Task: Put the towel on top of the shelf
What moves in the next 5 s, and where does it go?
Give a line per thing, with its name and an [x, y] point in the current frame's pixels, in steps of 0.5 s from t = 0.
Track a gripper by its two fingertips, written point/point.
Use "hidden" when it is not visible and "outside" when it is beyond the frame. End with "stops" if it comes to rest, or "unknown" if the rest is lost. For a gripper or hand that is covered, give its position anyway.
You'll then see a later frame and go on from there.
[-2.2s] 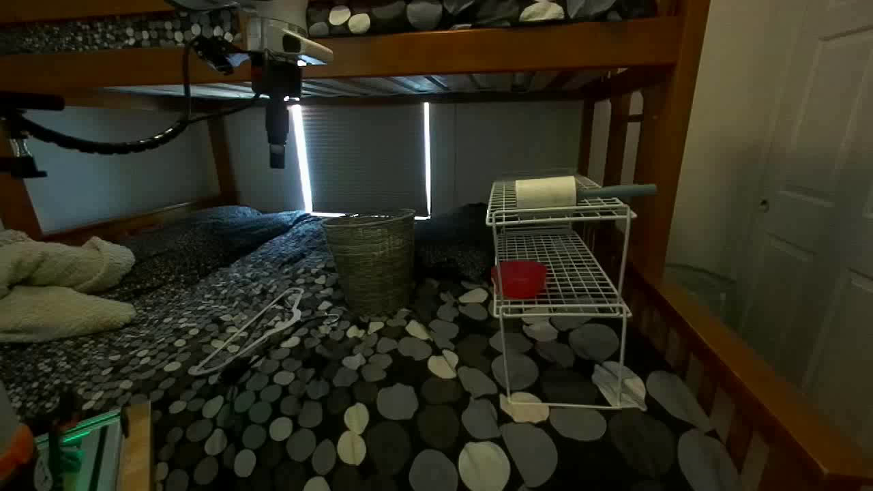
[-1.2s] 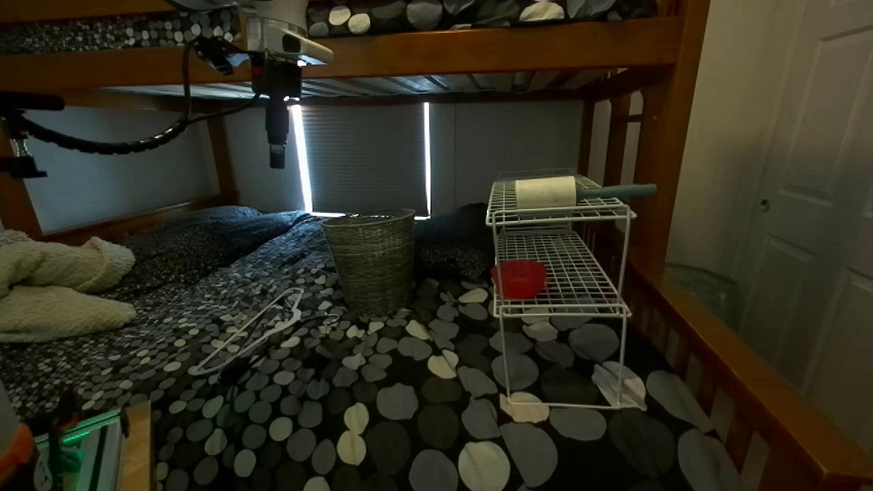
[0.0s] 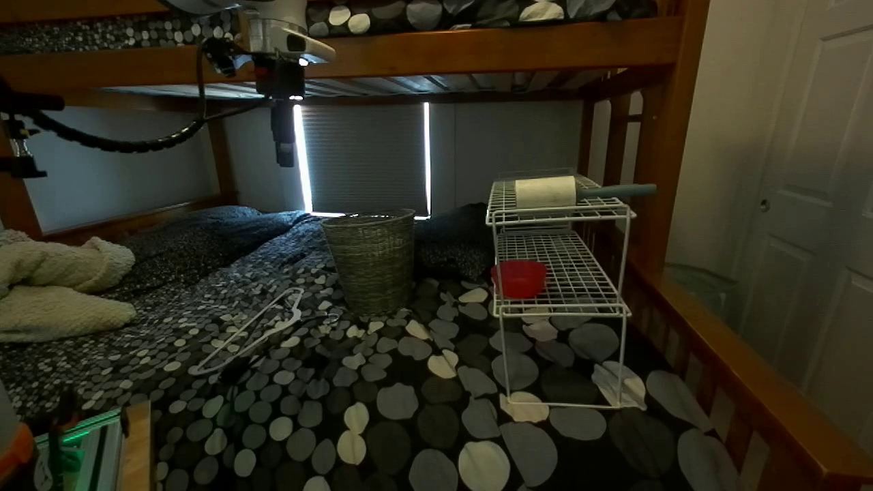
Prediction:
gripper: [290, 167]/[286, 164] [317, 182]/[295, 180] [331, 187]/[304, 185] [343, 178]/[315, 181] [340, 182]/[311, 184] [341, 181]/[313, 183] [360, 190]/[333, 192] [369, 220]/[344, 221] [373, 230]/[349, 230] [378, 243]/[360, 243] [368, 251]/[364, 250]

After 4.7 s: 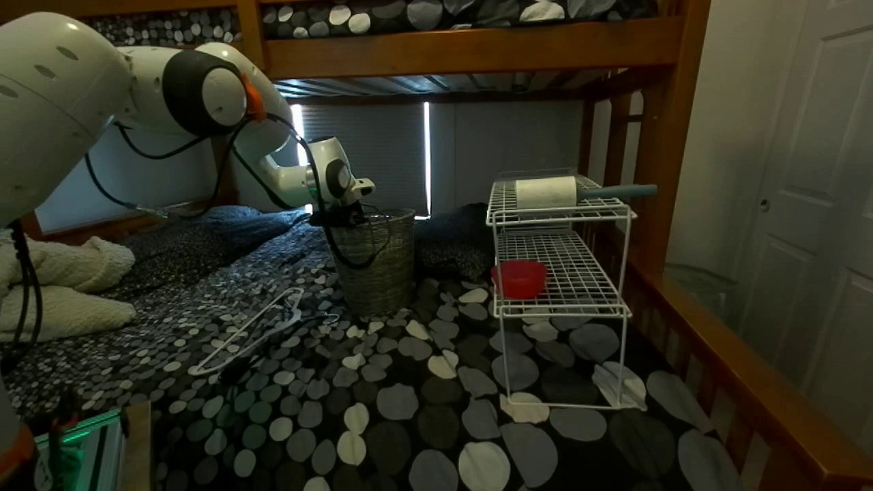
white towel: hidden hidden hidden hidden [391, 217] [404, 199] [459, 177] [482, 159] [516, 120] [545, 101] [561, 110]
gripper: [373, 248]/[360, 248] [366, 250]/[365, 250] [371, 229]/[370, 229] [383, 210]/[383, 210] [418, 169]/[417, 169] [433, 147]/[432, 147] [516, 67]/[515, 67] [533, 26]/[532, 26] outside outside outside

